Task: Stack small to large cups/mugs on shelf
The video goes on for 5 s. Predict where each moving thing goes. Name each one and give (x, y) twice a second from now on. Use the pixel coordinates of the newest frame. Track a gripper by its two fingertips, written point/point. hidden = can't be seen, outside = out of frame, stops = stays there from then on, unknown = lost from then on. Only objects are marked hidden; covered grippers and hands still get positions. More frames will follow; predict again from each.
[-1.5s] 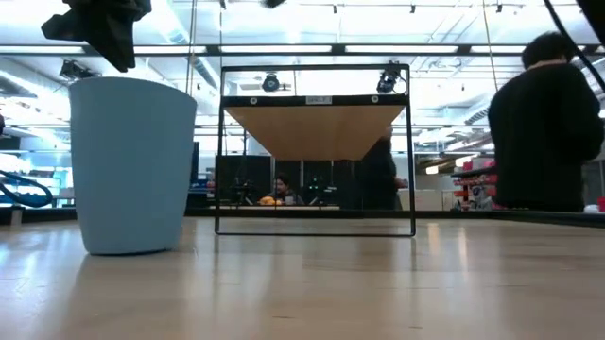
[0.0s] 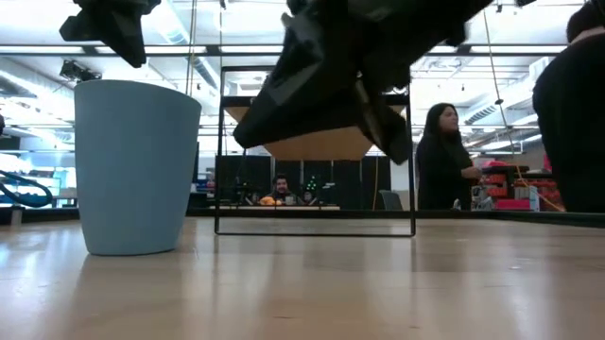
light blue plastic cup: (136, 165) hidden hidden hidden hidden hidden (2, 197) (9, 201) (14, 200) (12, 190) (26, 192)
robot's left gripper: (140, 67)/(144, 63) (143, 66)/(147, 62) (113, 74)/(117, 70) outside outside outside outside outside outside outside outside
robot's right gripper: (238, 145)/(239, 145) (161, 120)/(161, 120) (183, 189)/(183, 189) (176, 143)/(176, 143) (175, 144)/(176, 144) (171, 143)/(172, 144) (166, 133)/(167, 134) (166, 133)/(167, 134) (166, 132)/(168, 135) (162, 132)/(164, 135) (106, 62)/(109, 66)

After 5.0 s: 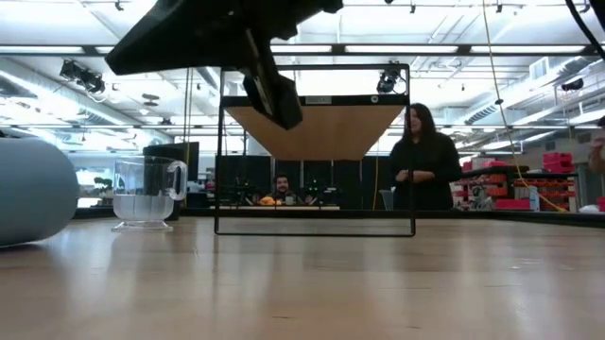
light blue plastic cup: (26, 192) (47, 194) (68, 195) (78, 196) (72, 196) (66, 196) (57, 197) (58, 198) (62, 198) (60, 197) (49, 197)
robot's right gripper: (106, 62)/(109, 66) (162, 111)/(164, 114) (167, 129)/(170, 133) (160, 125)/(167, 133) (161, 131)/(171, 141) (159, 133)/(169, 141) (167, 139)/(169, 141) (161, 134)/(164, 137) (177, 74)/(179, 77) (248, 46)/(251, 50) (274, 24)/(276, 28)

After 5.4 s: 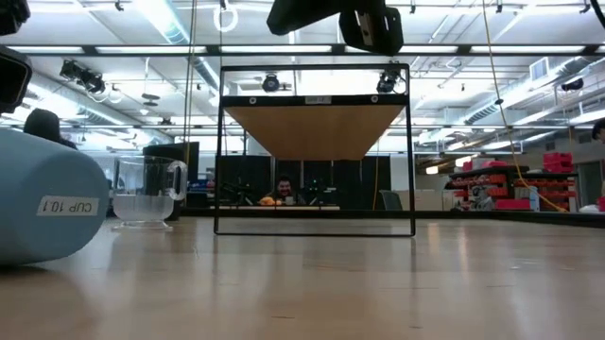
light blue plastic cup: (40, 197) (34, 198) (34, 197) (48, 140) (61, 82) (64, 35) (28, 33) (8, 62) hidden (4, 128) (3, 134)
robot's left gripper: outside outside outside outside outside/(0, 101) outside outside outside outside outside outside
robot's right gripper: (275, 29)/(277, 32) (243, 46)/(245, 50) (188, 119)/(192, 124) (183, 123)/(187, 126) (184, 123)/(187, 127) (185, 26)/(188, 31) outside outside outside outside outside/(317, 1)

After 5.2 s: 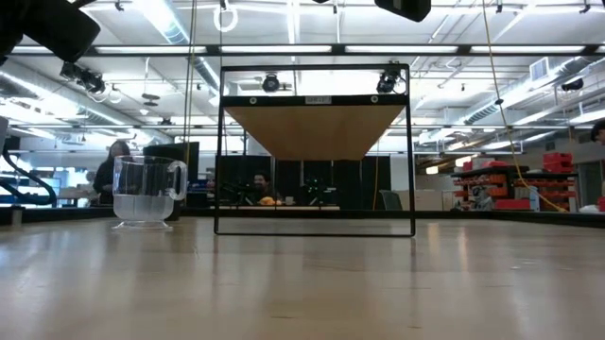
robot's left gripper: outside outside outside outside outside (20, 16)/outside outside outside outside outside outside
robot's right gripper: outside/(317, 1) outside/(317, 1) outside/(317, 1) outside/(317, 1) outside/(318, 1) (312, 6)/(313, 8) (299, 15)/(300, 17) (331, 26)/(331, 26) (374, 87)/(375, 87) (393, 145)/(393, 145) (373, 162)/(373, 162)

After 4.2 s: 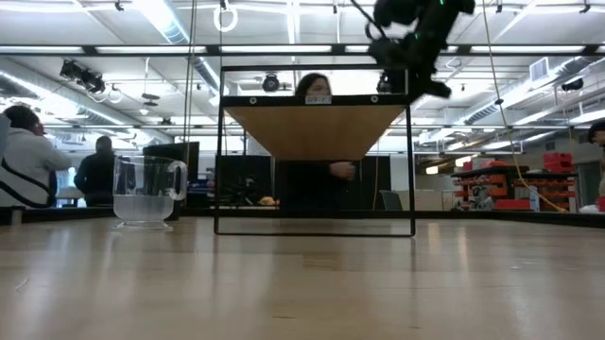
wooden shelf with black frame: (316, 146) (310, 146) (304, 145) (296, 144) (282, 144) (268, 144) (266, 144) (266, 144) (263, 144) (255, 144) (248, 144)
robot's right gripper: (387, 120)/(388, 120) (379, 154)/(379, 154) (367, 159)/(367, 159) (354, 162)/(354, 162) (336, 158)/(336, 158) (325, 165)/(325, 165) (367, 153)/(367, 153) (368, 138)/(368, 138) (351, 125)/(351, 125) (346, 118)/(346, 118) (342, 111)/(342, 111)

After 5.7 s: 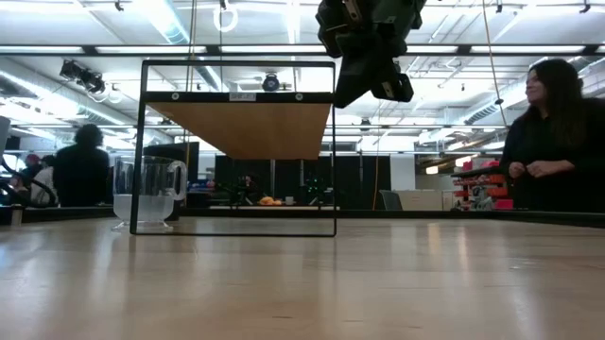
robot's left gripper: outside outside outside outside outside outside (129, 16)/(130, 15) (123, 15)/(124, 12) outside outside outside
robot's right gripper: (337, 108)/(337, 108) (366, 120)/(367, 121) (376, 74)/(377, 75) outside outside outside outside outside outside stops

